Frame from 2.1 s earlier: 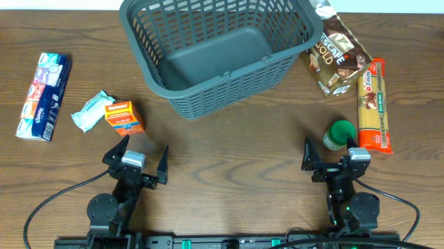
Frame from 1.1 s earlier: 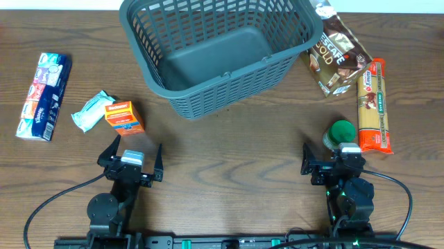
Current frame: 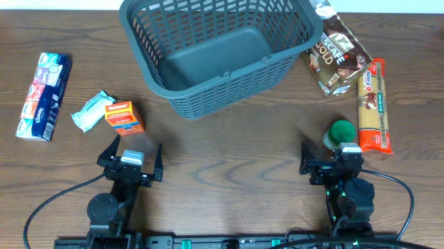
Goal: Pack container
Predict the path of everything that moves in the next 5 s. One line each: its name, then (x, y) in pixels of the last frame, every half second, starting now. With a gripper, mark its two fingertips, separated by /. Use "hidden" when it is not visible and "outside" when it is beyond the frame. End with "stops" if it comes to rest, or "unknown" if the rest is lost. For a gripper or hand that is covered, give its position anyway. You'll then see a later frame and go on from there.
grey plastic basket: (221, 53) (221, 53) (221, 53) (221, 53) (221, 53) (221, 53) (222, 53) (229, 55) (234, 56) stops
right gripper: (303, 142)/(345, 143) (299, 124)/(340, 123) (296, 96)/(332, 93) (292, 54)/(321, 50) (291, 30)/(313, 25) (293, 33)/(313, 27) (294, 35)/(312, 29) (293, 51)/(312, 46) (293, 53)/(314, 48) (296, 43)/(318, 37) (357, 25)/(384, 18)

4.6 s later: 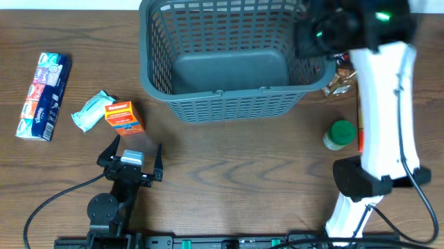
brown Nescafe Gold pouch: (334, 51) (334, 51) (334, 51) (335, 51) (336, 53) (345, 49) (368, 26) (349, 8) (286, 26) (282, 39) (271, 53)
right gripper: (297, 42)/(319, 35) (372, 21)/(400, 14) (363, 29)/(389, 19) (337, 41)/(360, 33) (332, 46)/(349, 56) (342, 41)/(352, 49) (369, 19)/(379, 24) (359, 6)/(367, 12) (287, 15)/(296, 21) (277, 25)/(289, 32) (305, 12)/(333, 8)

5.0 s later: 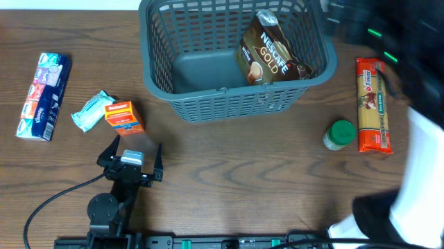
orange spaghetti packet: (373, 105) (373, 105) (373, 105) (373, 105) (373, 105) (373, 105) (373, 105) (369, 98) (364, 82) (358, 67) (378, 26)
green-lidded jar: (339, 135) (339, 135) (339, 135) (339, 135) (339, 135) (339, 135) (339, 135) (336, 135) (329, 134) (323, 134) (321, 133)
right gripper: (327, 15)/(355, 11) (347, 30)/(377, 31) (367, 45)/(399, 51) (357, 67)/(392, 73) (355, 79)/(389, 86) (356, 88)/(389, 92) (357, 93)/(385, 95) (357, 87)/(378, 89) (355, 72)/(375, 77) (352, 56)/(371, 65) (382, 10)/(397, 19)

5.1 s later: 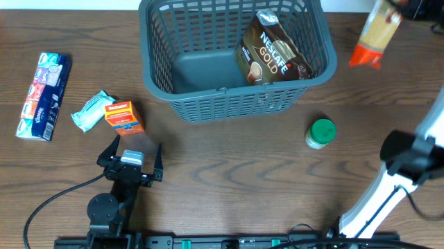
orange spaghetti packet: (382, 19) (313, 20) (253, 30) (220, 58) (214, 79) stops
right gripper: (388, 1)/(402, 11) (313, 3)/(330, 15) (247, 20)/(266, 26) (240, 38)/(259, 37) (305, 29)/(332, 31) (352, 33)/(391, 27) (345, 73)/(383, 69) (320, 136)/(356, 129) (305, 138)/(340, 124) (301, 135)/(335, 131) (304, 131)/(332, 131)

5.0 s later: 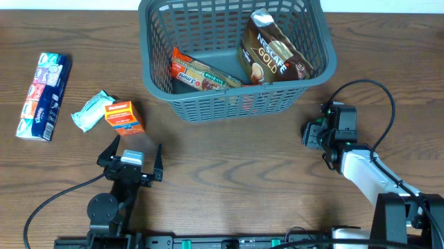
green-lidded jar: (321, 131) (320, 131) (330, 118) (362, 83) (325, 42) (270, 27) (225, 31) (226, 42) (227, 54) (228, 58) (228, 58)
right gripper: (304, 131)/(332, 131) (303, 131)/(332, 131) (312, 119)/(342, 118) (338, 87)/(374, 86) (302, 49)/(338, 46) (249, 35)/(281, 29) (205, 38)/(234, 29) (250, 81)/(287, 76) (296, 124)/(340, 123) (315, 155)/(361, 152) (316, 173)/(361, 165)

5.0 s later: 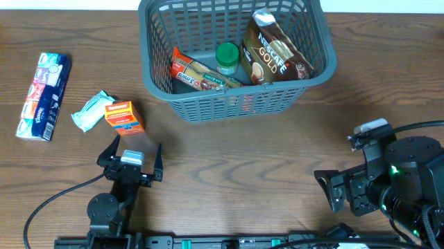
orange Redoxon box: (125, 118) (125, 118) (125, 118) (125, 118) (125, 118) (125, 118) (125, 118) (125, 118) (125, 117) (124, 113) (122, 107)
left gripper: (119, 135)/(161, 143) (128, 140)/(160, 140) (110, 139)/(147, 133) (92, 138)/(135, 127) (89, 123)/(136, 112) (89, 117)/(139, 109) (90, 114)/(140, 109) (92, 116)/(140, 109) (101, 117)/(141, 111) (103, 115)/(138, 108) (101, 110)/(135, 104)

